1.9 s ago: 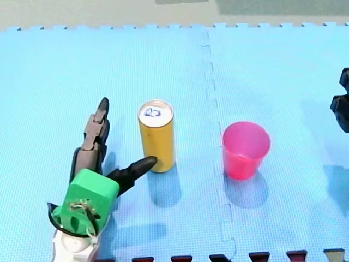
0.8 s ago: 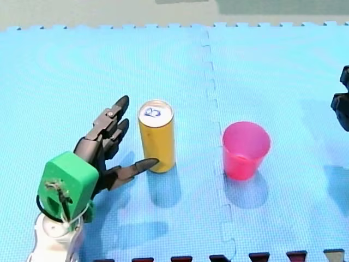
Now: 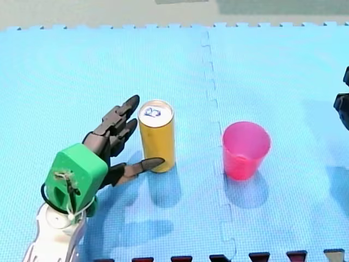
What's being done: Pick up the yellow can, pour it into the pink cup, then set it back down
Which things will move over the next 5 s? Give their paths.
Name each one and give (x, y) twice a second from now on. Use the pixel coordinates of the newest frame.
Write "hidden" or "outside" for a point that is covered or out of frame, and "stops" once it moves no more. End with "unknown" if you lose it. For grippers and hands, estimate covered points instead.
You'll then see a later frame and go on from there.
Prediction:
yellow can: (158, 136) (158, 136) (158, 136) (158, 136) (160, 137) (164, 138) (169, 140) (166, 138) (161, 129) (168, 94) (166, 77)
robot's left hand: (151, 135) (158, 141) (160, 142) (159, 140) (166, 132) (175, 130) (185, 140) (180, 143) (175, 130) (182, 96) (178, 80)

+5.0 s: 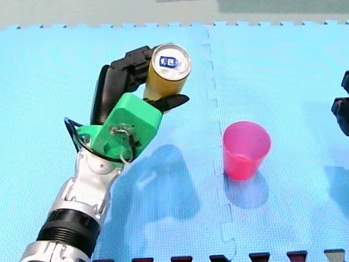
yellow can: (166, 77) (173, 57) (201, 69) (228, 80) (225, 84) (216, 81) (215, 80) (215, 79) (210, 77) (207, 75) (206, 76)
robot's left hand: (178, 80) (186, 62) (204, 60) (228, 79) (223, 87) (212, 84) (212, 81) (212, 81) (208, 80) (205, 81) (206, 81)
robot's right hand: outside (348, 114) (345, 115) (340, 117) stops

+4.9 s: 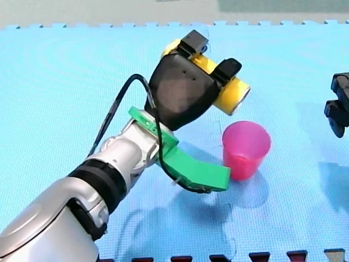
yellow can: (206, 76) (205, 74) (202, 74) (195, 82) (187, 90) (176, 94) (160, 115) (146, 134) (137, 141) (137, 143) (138, 146)
robot's left hand: (206, 81) (205, 76) (201, 74) (196, 83) (191, 90) (193, 92) (171, 114) (158, 134) (150, 138) (147, 140) (151, 142)
robot's right hand: (339, 116) (340, 117) (342, 117) (343, 117) (344, 117) (345, 116) (346, 116) (348, 116) outside outside outside

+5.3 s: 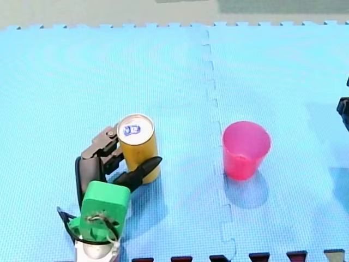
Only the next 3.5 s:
robot's left hand: (151, 145) (155, 149) (151, 153) (145, 152) (136, 149) (115, 149) (114, 152) unknown

